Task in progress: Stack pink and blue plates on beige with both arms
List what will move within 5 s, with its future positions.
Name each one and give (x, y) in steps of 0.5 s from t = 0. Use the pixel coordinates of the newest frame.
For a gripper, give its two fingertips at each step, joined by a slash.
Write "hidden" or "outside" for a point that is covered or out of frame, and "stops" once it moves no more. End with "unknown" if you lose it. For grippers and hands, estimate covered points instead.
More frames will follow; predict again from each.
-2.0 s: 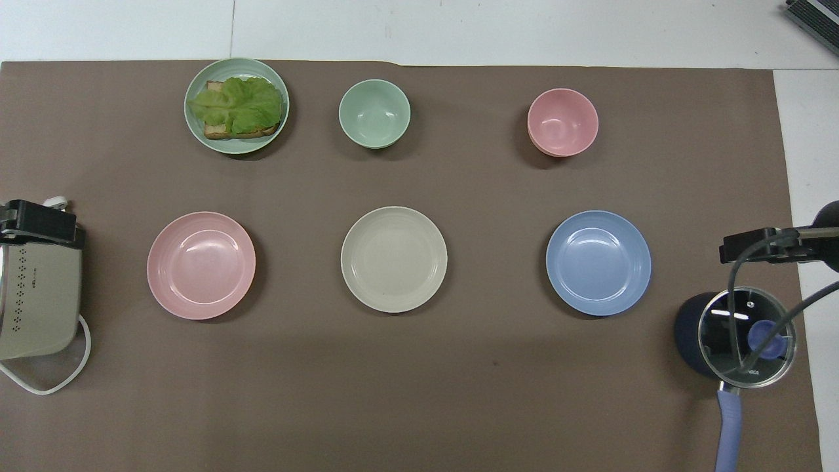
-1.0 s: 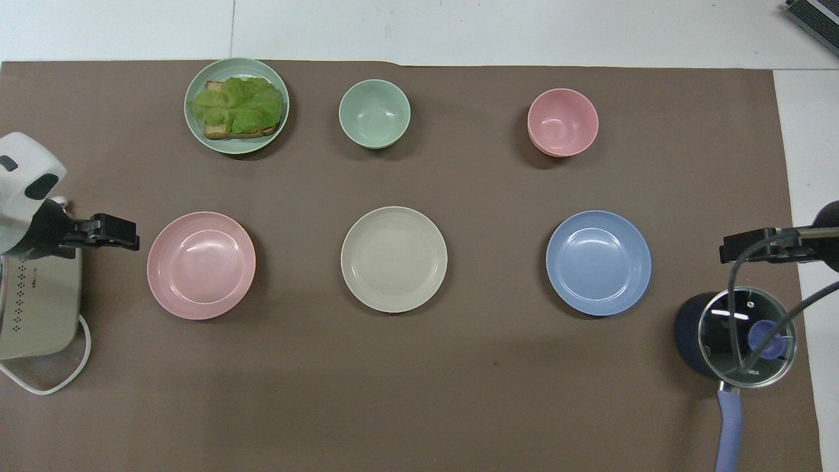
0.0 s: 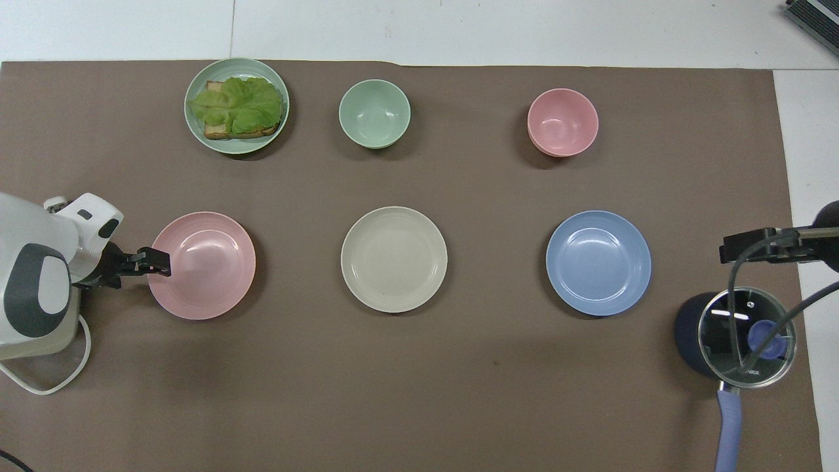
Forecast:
pink plate: (201, 265) (202, 266) (206, 269) (225, 239) (367, 237) (388, 245) (392, 254) stops
robot's left gripper: (171, 276)/(129, 287) (157, 285)/(155, 285) (151, 262)/(149, 263) (223, 248)/(221, 249) (322, 256)/(320, 258) (343, 270)/(341, 271) (352, 263)/(331, 274) (296, 228)/(250, 249) (142, 207)/(79, 217) (103, 213)/(32, 219) (93, 213)/(21, 221)
robot's right gripper: (801, 254)/(726, 255) (801, 254)/(726, 255) (801, 254)/(726, 255) (801, 253)/(727, 253) (804, 250)/(729, 251) (809, 248)/(733, 249) (802, 235)/(728, 236) (752, 216)/(687, 216) (716, 206)/(658, 207) (674, 222)/(627, 228) (662, 235)/(618, 241)

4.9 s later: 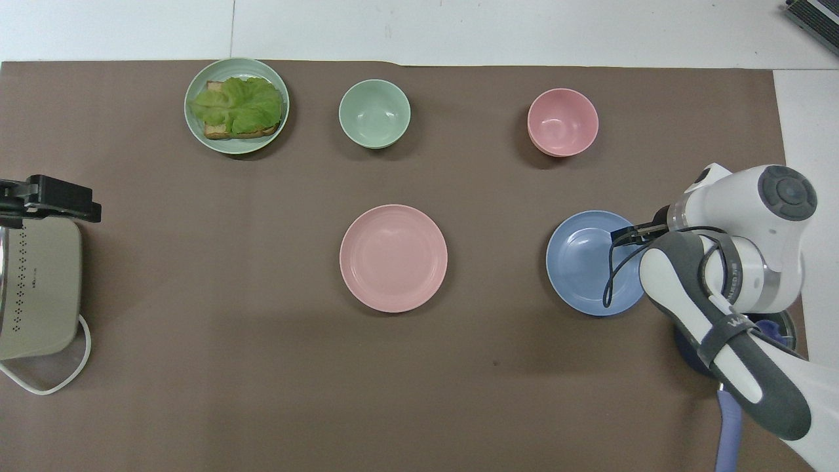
blue plate: (598, 262) (594, 263) (590, 245) (598, 243) (557, 246) (480, 253) (423, 259) (403, 264) (392, 264) stops
robot's right gripper: (663, 234)/(619, 241) (645, 238)/(629, 240) (646, 234)/(644, 234) (669, 233)/(667, 233) (625, 239)/(623, 240) (528, 257)/(525, 257) (479, 266)/(477, 266) (462, 263)/(460, 263) (456, 264)/(444, 264) (492, 243)/(443, 241) (601, 209)/(543, 204)

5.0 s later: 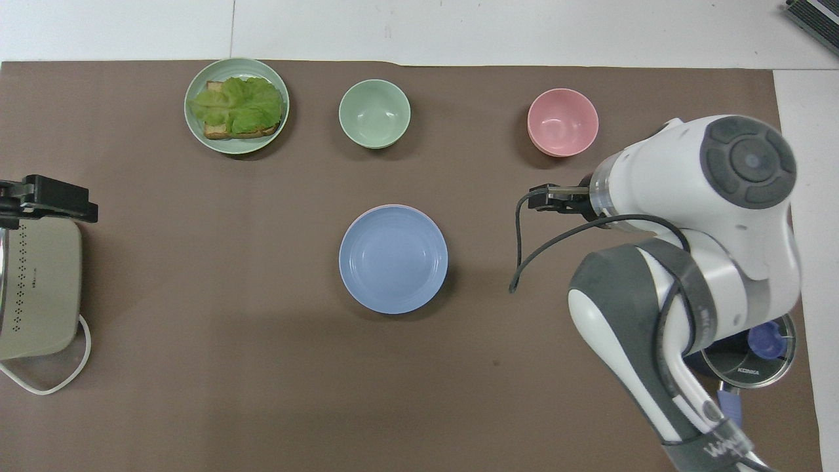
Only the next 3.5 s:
robot's right gripper: (601, 209)/(543, 204) (696, 215)/(627, 209) (757, 230)/(680, 225) (783, 232)/(705, 226) (786, 234)/(708, 230) (798, 237)/(719, 236) (799, 243)/(720, 242) (833, 248)/(754, 250)

